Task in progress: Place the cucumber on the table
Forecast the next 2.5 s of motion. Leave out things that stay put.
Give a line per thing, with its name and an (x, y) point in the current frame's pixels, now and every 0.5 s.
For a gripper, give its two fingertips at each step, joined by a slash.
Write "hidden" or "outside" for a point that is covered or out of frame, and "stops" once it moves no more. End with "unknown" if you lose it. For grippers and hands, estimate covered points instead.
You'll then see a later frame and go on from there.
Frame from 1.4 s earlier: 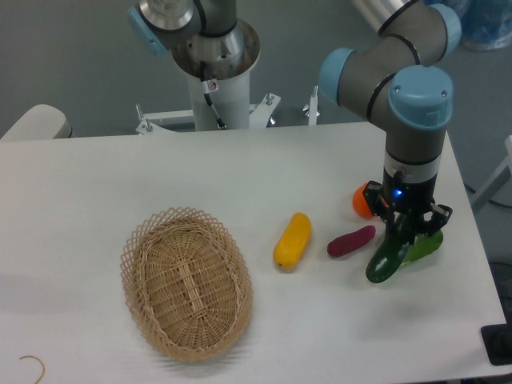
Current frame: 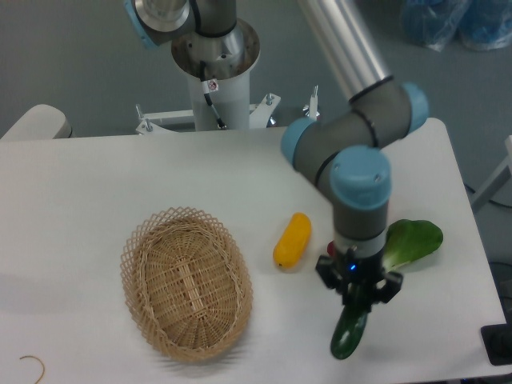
dark green cucumber: (352, 322) (330, 321) (327, 315) stops
gripper: (367, 307)/(355, 304) (342, 309)/(332, 305) (340, 306)/(330, 302) (358, 311)/(317, 293) (421, 313)/(368, 299) (467, 238)/(414, 216)

